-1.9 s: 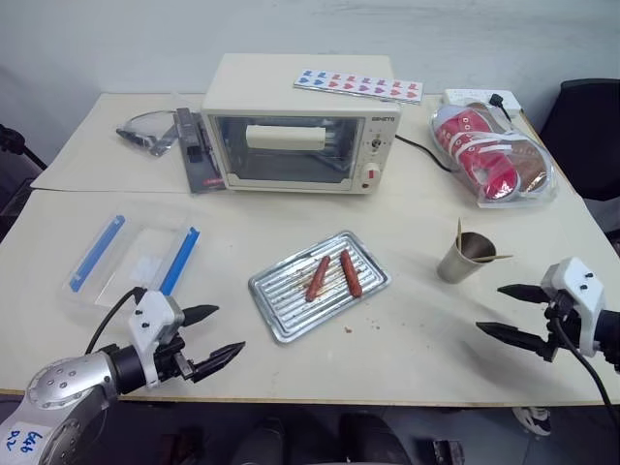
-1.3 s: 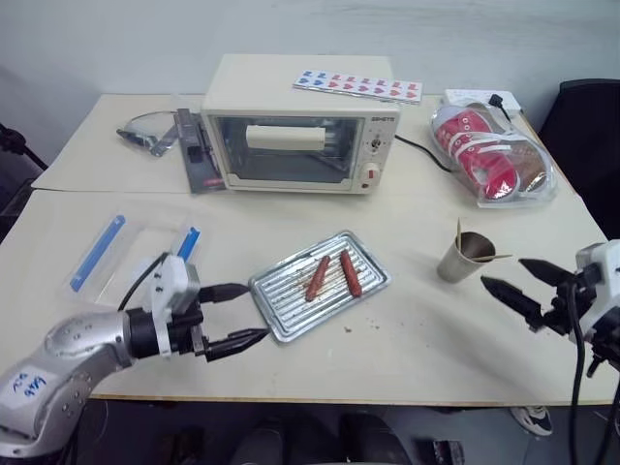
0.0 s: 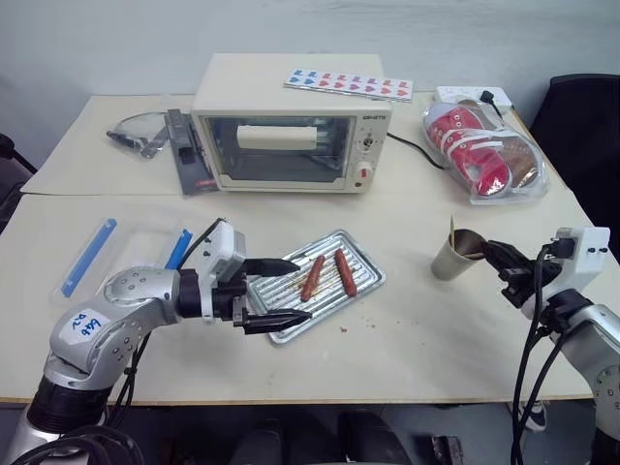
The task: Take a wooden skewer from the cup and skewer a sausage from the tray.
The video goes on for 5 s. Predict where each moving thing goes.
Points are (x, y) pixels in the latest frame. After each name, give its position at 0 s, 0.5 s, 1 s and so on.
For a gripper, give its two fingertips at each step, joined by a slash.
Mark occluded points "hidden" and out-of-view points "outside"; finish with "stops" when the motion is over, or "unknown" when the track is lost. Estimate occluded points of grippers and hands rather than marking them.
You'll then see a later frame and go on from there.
wooden skewer: (473, 256) (494, 229) (453, 222) (395, 221) (347, 221) (345, 215) (346, 216) (318, 207) (247, 232) stops
left gripper: (300, 268)/(312, 315) (298, 263)/(312, 310) (306, 248)/(321, 291) (318, 230)/(331, 269) (328, 213)/(341, 243) (337, 205)/(349, 231) (343, 214)/(347, 222) (311, 207)/(315, 214) (247, 229)/(250, 235) stops
right gripper: (488, 241)/(480, 246) (518, 207)/(515, 212) (482, 196)/(480, 201) (427, 193)/(425, 198) (382, 190)/(380, 195) (381, 186)/(379, 191) (381, 183)/(379, 189) (387, 209)/(384, 213) (373, 243)/(351, 261) (353, 259)/(330, 275) (356, 268)/(332, 288)

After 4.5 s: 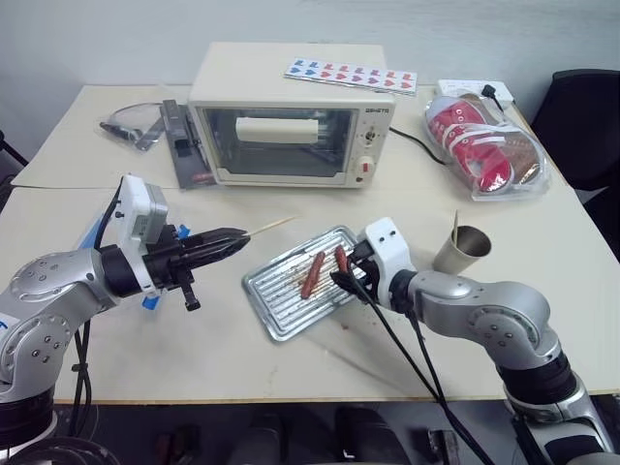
wooden skewer: (250, 233) (250, 232) (247, 229) (252, 231) (252, 227) (255, 228) (263, 234) (276, 245) (290, 253) (294, 251) (301, 247)
red sausage: (346, 271) (346, 268) (343, 267) (342, 267) (342, 266) (348, 258) (371, 234) (377, 244) (379, 249) (373, 248) (371, 246)
left gripper: (247, 232)/(250, 238) (246, 231)/(249, 237) (243, 227)/(246, 233) (249, 229)/(252, 235) (249, 226)/(252, 232) (253, 225)/(256, 232) (265, 230)/(268, 237) (274, 241)/(275, 248) (284, 250)/(284, 258) (288, 247)/(288, 255) (295, 243)/(295, 251)
right gripper: (353, 259)/(330, 275) (356, 268)/(332, 288) (354, 268)/(331, 286) (356, 258)/(336, 268) (350, 263)/(337, 271) (356, 255)/(344, 265) (378, 231)/(372, 241) (381, 238)/(379, 250) (382, 241)/(384, 255) (376, 240)/(378, 253) (374, 238)/(375, 251)

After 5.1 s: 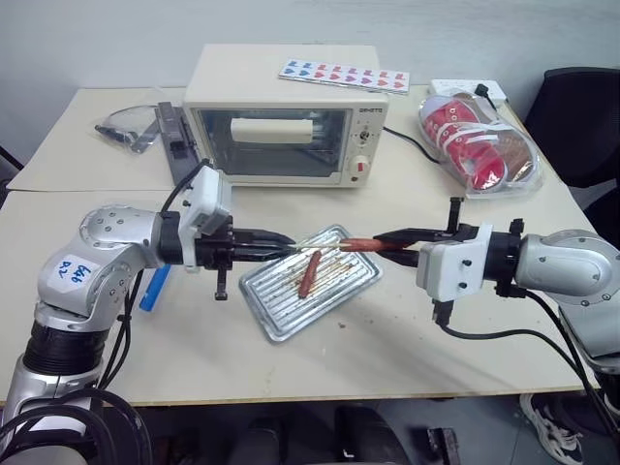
wooden skewer: (302, 246) (292, 247) (291, 245) (295, 246) (316, 248) (304, 245) (292, 245) (290, 245) (291, 244) (294, 244) (303, 247)
left gripper: (296, 242)/(296, 250) (286, 243)/(286, 251) (285, 241)/(285, 249) (289, 242)/(289, 250) (310, 245)/(310, 252) (298, 241)/(298, 249) (286, 241)/(286, 249) (283, 241)/(283, 249) (284, 240)/(284, 248) (287, 240)/(287, 248) (296, 243)/(296, 251)

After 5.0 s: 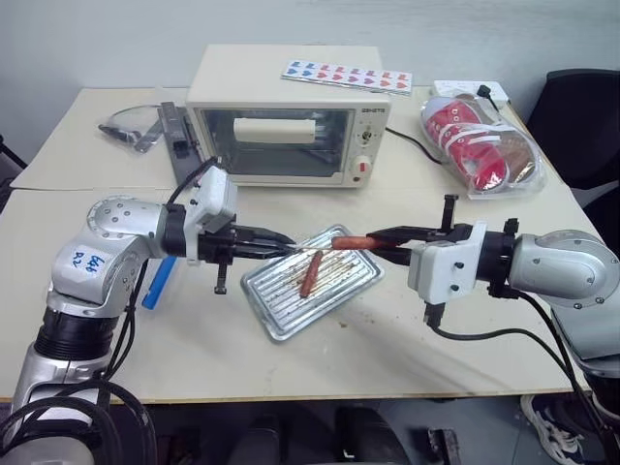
wooden skewer: (303, 247) (297, 245) (290, 239) (294, 240) (294, 241) (291, 241) (297, 239) (309, 239) (311, 238) (278, 233) (188, 216)
red sausage: (361, 243) (362, 243) (366, 245) (366, 242) (367, 242) (370, 243) (366, 243) (360, 241) (350, 238) (308, 229) (214, 199)
left gripper: (296, 243)/(296, 251) (291, 241)/(291, 249) (283, 235)/(283, 243) (287, 236)/(287, 244) (287, 237)/(287, 245) (284, 237)/(284, 244) (290, 235)/(290, 243) (303, 235)/(302, 243) (303, 234)/(303, 242) (263, 231)/(264, 239) (176, 221)/(182, 227)
right gripper: (366, 234)/(368, 249) (366, 235)/(369, 250) (370, 237)/(372, 251) (370, 235)/(372, 249) (371, 234)/(373, 248) (373, 235)/(375, 250) (370, 235)/(372, 250) (364, 233)/(366, 248) (363, 227)/(364, 245) (369, 206)/(364, 239) (355, 195)/(348, 230)

